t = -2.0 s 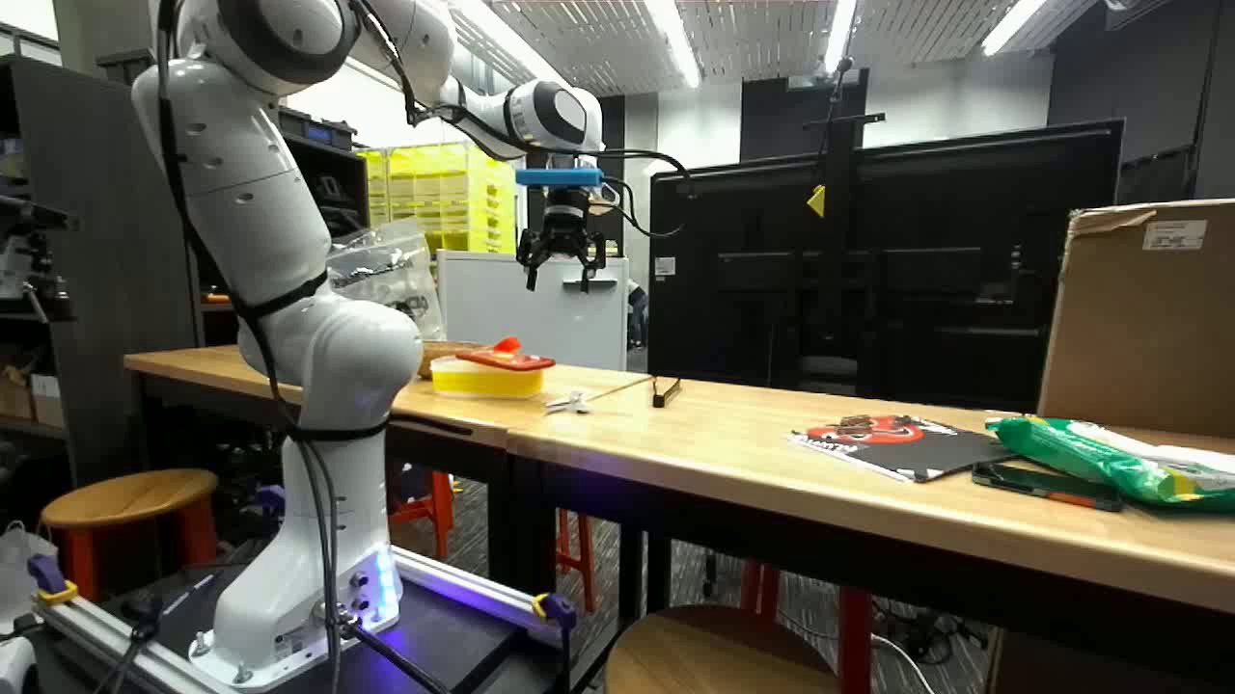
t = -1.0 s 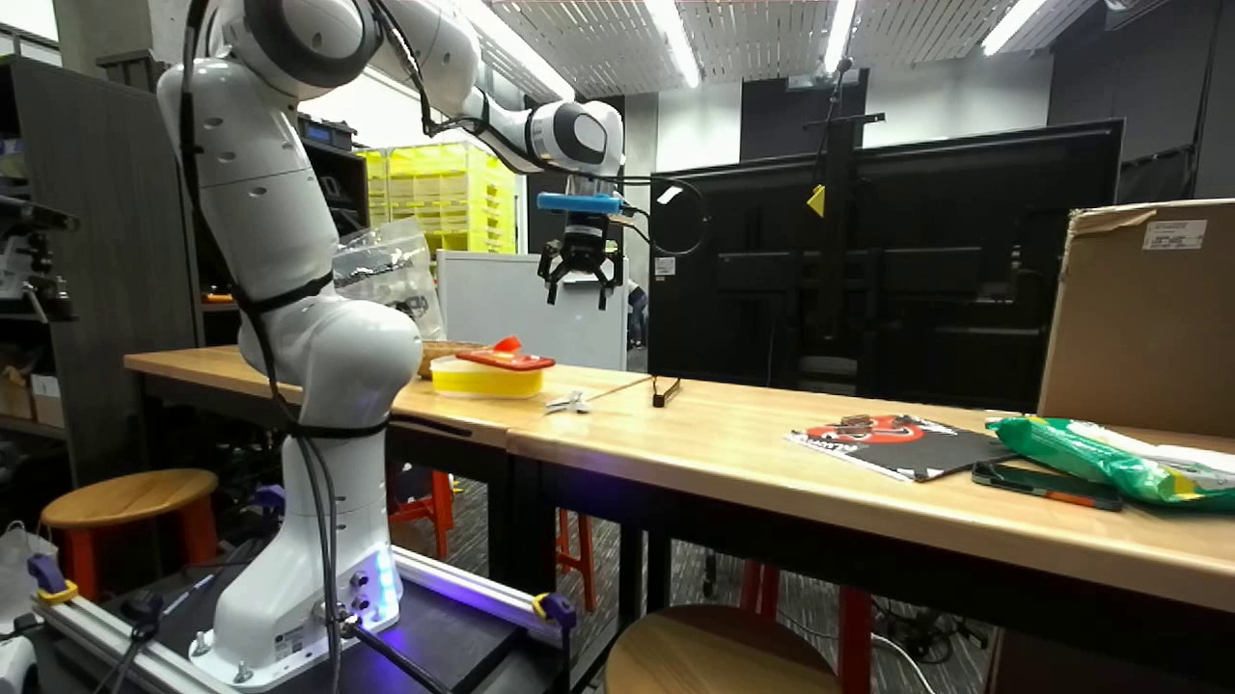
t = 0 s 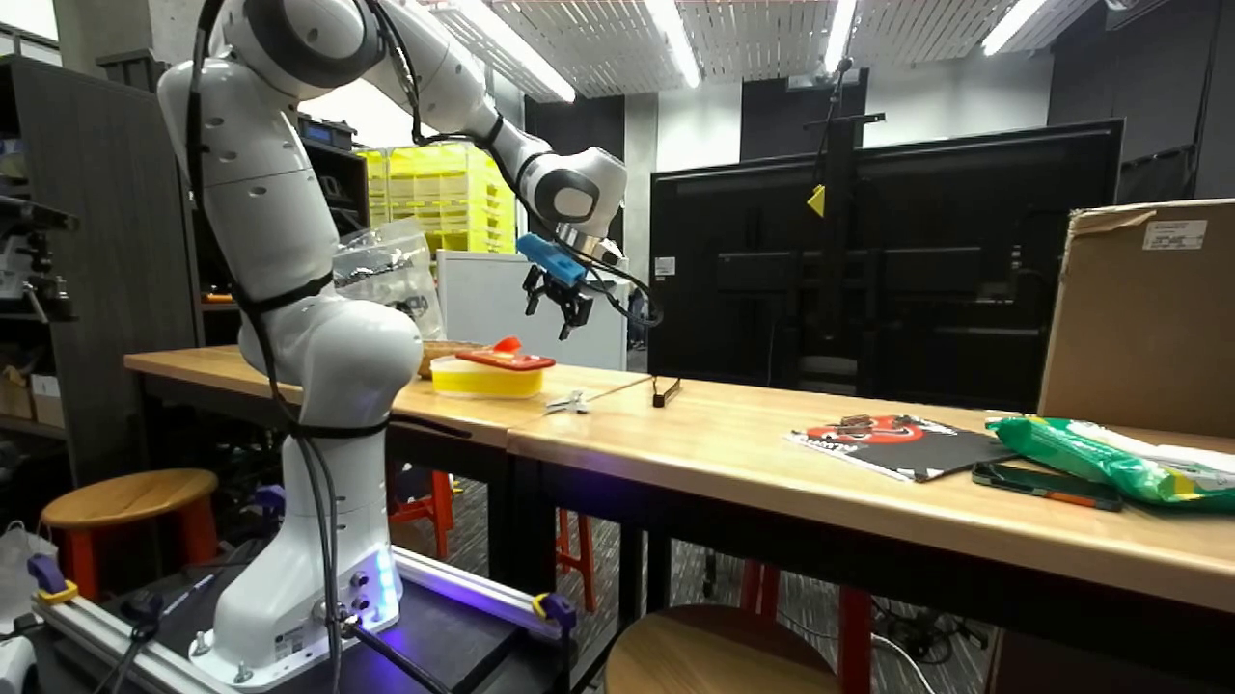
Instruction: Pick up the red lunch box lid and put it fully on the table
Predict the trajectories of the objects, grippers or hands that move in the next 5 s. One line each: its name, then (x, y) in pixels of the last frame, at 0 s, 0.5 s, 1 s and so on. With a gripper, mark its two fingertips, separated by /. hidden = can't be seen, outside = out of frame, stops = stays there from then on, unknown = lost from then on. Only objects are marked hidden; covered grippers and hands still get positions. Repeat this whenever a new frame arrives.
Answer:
gripper: (560, 338)/(530, 316) (549, 347)/(519, 322) (547, 351)/(516, 322) (534, 361)/(507, 328) (538, 360)/(512, 328) (544, 362)/(520, 329) (539, 373)/(515, 339) (538, 378)/(517, 347) (530, 370)/(522, 358) (531, 362)/(526, 355) (543, 346)/(538, 338)

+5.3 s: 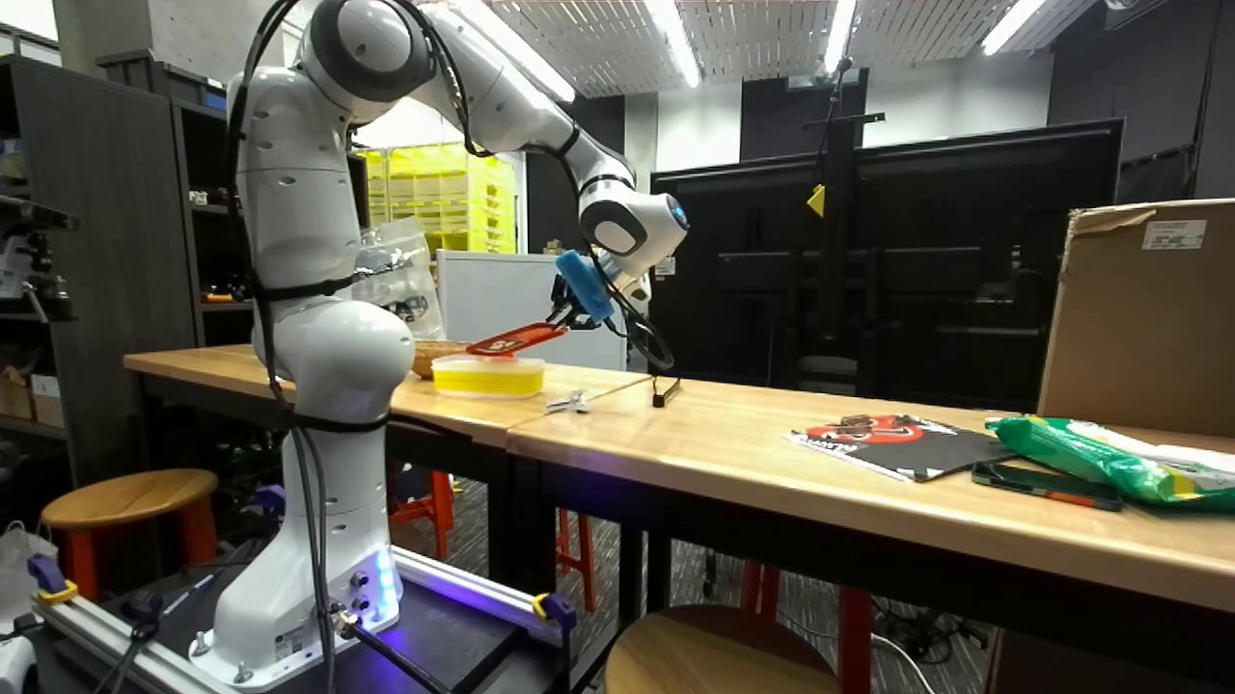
red lunch box lid: (517, 339) (528, 353) (538, 367) stops
gripper: (553, 329)/(548, 321) (571, 303)/(567, 295) (570, 326)/(566, 318) (563, 349)/(558, 343) (560, 347)/(556, 345) (536, 348)/(531, 346) (528, 340)/(518, 335) (523, 328)/(511, 323) stops

